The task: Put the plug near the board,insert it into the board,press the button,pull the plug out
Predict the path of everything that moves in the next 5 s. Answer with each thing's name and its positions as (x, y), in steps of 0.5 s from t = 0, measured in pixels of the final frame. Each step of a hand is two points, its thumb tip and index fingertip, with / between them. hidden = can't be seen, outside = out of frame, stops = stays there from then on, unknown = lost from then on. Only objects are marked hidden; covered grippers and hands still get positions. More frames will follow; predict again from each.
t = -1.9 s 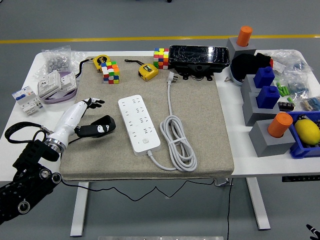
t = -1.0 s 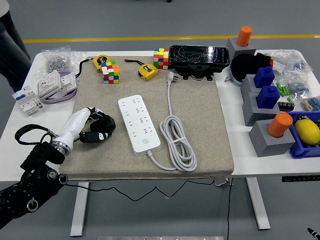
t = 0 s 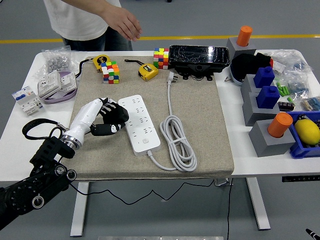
black power adapter plug: (115, 116) (119, 120) (119, 121) (119, 125) (119, 126) (119, 126) (120, 125) (122, 124) stops
left robot hand: (123, 125)/(118, 106) (126, 130)/(121, 109) (127, 130)/(122, 110) (127, 134)/(125, 114) (132, 128)/(125, 104) (135, 132)/(126, 106) (137, 145)/(128, 118) (142, 144)/(135, 119) (147, 140)/(141, 116) (155, 139)/(148, 115) (158, 136)/(152, 112)
human hand on the left: (136, 22)/(142, 32) (149, 69)/(147, 82) (143, 83)/(142, 101) stops

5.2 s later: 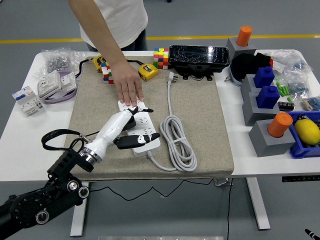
left robot hand: (159, 134)/(154, 111) (165, 139)/(160, 113) (163, 160)/(158, 133) (157, 165)/(151, 139) (154, 166)/(148, 141) (154, 166)/(148, 140) (159, 157)/(153, 133) (161, 146)/(156, 124) (158, 152)/(152, 130) (153, 159)/(147, 138) (151, 159)/(146, 140)

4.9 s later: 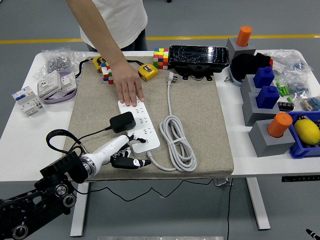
black power adapter plug: (123, 122) (123, 122) (123, 122) (123, 122) (123, 122) (124, 119) (121, 115) (102, 122) (101, 127) stops
left robot hand: (151, 161)/(146, 142) (153, 151)/(147, 131) (143, 113)/(136, 97) (137, 124)/(127, 101) (134, 134)/(123, 112) (130, 129)/(123, 109) (127, 125)/(120, 105) (109, 133)/(102, 113) (110, 135)/(105, 116) (116, 128)/(106, 107) (116, 107)/(105, 85)
human hand on the left: (141, 85)/(143, 101) (141, 85)/(143, 101) (141, 85)/(143, 101) (141, 85)/(143, 101) (141, 85)/(143, 101) (141, 85)/(144, 101) (138, 78)/(139, 93) (122, 44)/(119, 55) (42, 13)/(39, 17) outside outside
human hand on the right: outside outside outside outside outside outside outside (145, 4)/(146, 7) (132, 37)/(135, 41) (43, 25)/(51, 31) (0, 34)/(2, 38)

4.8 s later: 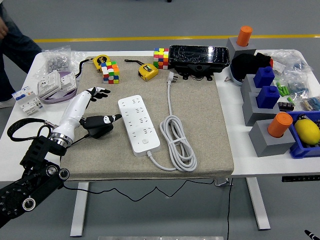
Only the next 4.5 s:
left robot hand: (122, 116)/(110, 91) (109, 93)/(97, 76) (101, 82)/(90, 68) (100, 80)/(89, 67) (99, 81)/(89, 68) (102, 87)/(92, 75) (106, 96)/(97, 83) (106, 103)/(97, 90) (109, 103)/(99, 91) (111, 86)/(102, 72)
right robot hand: (307, 239)/(305, 230) (307, 239)/(305, 230) (308, 239)/(305, 229) (308, 239)/(305, 227) (308, 239)/(305, 227) (307, 239)/(303, 230) (307, 239)/(303, 231) (309, 239)/(306, 238) (307, 239)/(305, 235) (307, 235)/(303, 224)

